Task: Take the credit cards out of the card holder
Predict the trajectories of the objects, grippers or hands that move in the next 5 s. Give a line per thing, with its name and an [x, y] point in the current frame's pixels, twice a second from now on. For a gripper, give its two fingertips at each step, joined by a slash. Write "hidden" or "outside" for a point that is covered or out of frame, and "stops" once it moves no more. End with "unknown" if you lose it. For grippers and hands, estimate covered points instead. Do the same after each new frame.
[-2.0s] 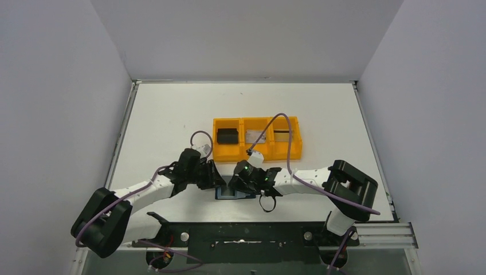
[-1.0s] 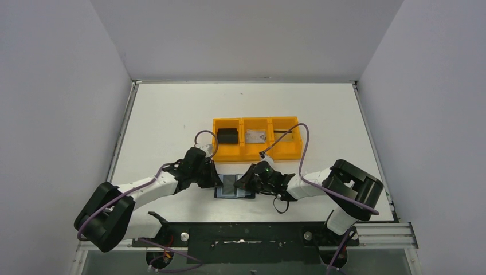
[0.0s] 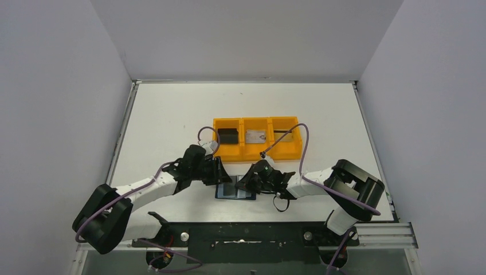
robot's left gripper: [228, 182]/[232, 181] [226, 186]/[228, 186] [226, 186]/[226, 186] [225, 184]/[225, 184] [219, 182]/[219, 182] [231, 178]/[233, 178] [230, 183]/[230, 183] [230, 182]/[230, 182] [230, 182]/[230, 182] [227, 181]/[227, 181] [221, 178]/[227, 178]

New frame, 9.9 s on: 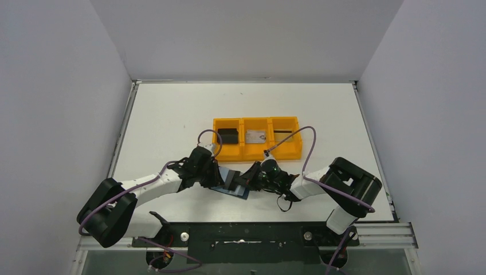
dark blue card holder: [232, 183] [235, 184] [242, 188] [246, 189] stops
black credit card: [232, 180] [238, 182] [246, 186] [251, 187] [254, 181] [247, 167] [236, 151] [225, 137] stops
robot's left gripper: [223, 185]/[224, 184] [220, 190]/[221, 190] [216, 177]/[223, 176] [228, 174]/[235, 173] [235, 174]/[239, 174] [190, 154]/[203, 150] [171, 151]/[189, 144] [166, 152]/[185, 145] [162, 151]/[181, 144] stops
robot's right gripper: [237, 181]/[237, 181] [242, 183]/[242, 183] [251, 187]/[251, 187] [254, 186]/[254, 186] [258, 181]/[258, 181] [257, 171]/[257, 171] [246, 150]/[246, 150] [240, 136]/[240, 136] [230, 131]/[230, 131] stops

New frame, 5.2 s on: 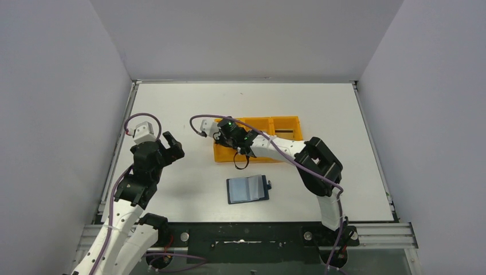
robot's left gripper: [160, 151]/[179, 143] [160, 152]/[179, 144] [160, 152]/[179, 144] [160, 152]/[179, 144] [161, 152]/[180, 145] [161, 153]/[181, 145] [162, 153]/[181, 145] [162, 153]/[182, 145] [162, 153]/[182, 146] [172, 153]/[190, 148] [202, 163]/[212, 162]
robot's right gripper: [230, 132]/[230, 132] [230, 135]/[230, 135] [228, 139]/[229, 136] [232, 129]/[241, 122] [234, 178]/[246, 176] [231, 187]/[243, 185] [235, 185]/[238, 185] [236, 182]/[237, 182] [249, 181]/[250, 182] [243, 182]/[244, 182] [235, 182]/[235, 182]

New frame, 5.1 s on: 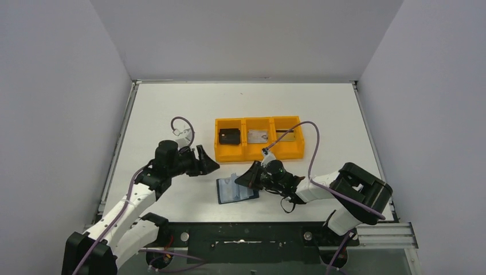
dark blue card holder: [238, 190] [244, 192] [248, 193] [250, 191] [251, 191] [251, 190] [250, 189] [245, 188] stops
robot's left gripper: [210, 166]/[219, 166] [229, 180]/[236, 180] [242, 186]/[249, 187] [254, 192]/[259, 193] [260, 194]/[264, 195] [238, 169]/[243, 170] [208, 165]/[216, 163] [207, 167]/[215, 165] [209, 169]/[217, 168] [218, 172]/[226, 170] [220, 177]/[227, 176]
robot's right gripper: [236, 181]/[237, 181] [247, 184]/[247, 184] [253, 183]/[253, 184] [261, 182]/[265, 186] [273, 179]/[276, 181] [263, 177]/[266, 179] [244, 183]/[249, 185] [243, 186]/[244, 186] stops

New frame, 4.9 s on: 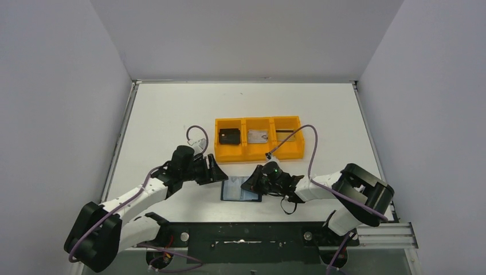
robot's left gripper: [221, 179]/[228, 177] [203, 168]/[216, 164] [194, 169]/[209, 164] [194, 170]/[209, 165] [207, 171]/[219, 168] [221, 174]/[230, 173] [229, 185]/[237, 184] [238, 185]/[243, 185] [247, 187]/[252, 187] [240, 173]/[247, 173] [219, 167]/[228, 165]
robot's right gripper: [242, 187]/[243, 187] [230, 176]/[238, 178] [235, 184]/[244, 185] [239, 184]/[239, 184] [241, 184]/[241, 184] [242, 184]/[242, 184] [242, 184]/[242, 184] [243, 184]/[244, 184] [262, 173]/[265, 175] [270, 170]/[278, 177] [255, 170]/[262, 174]

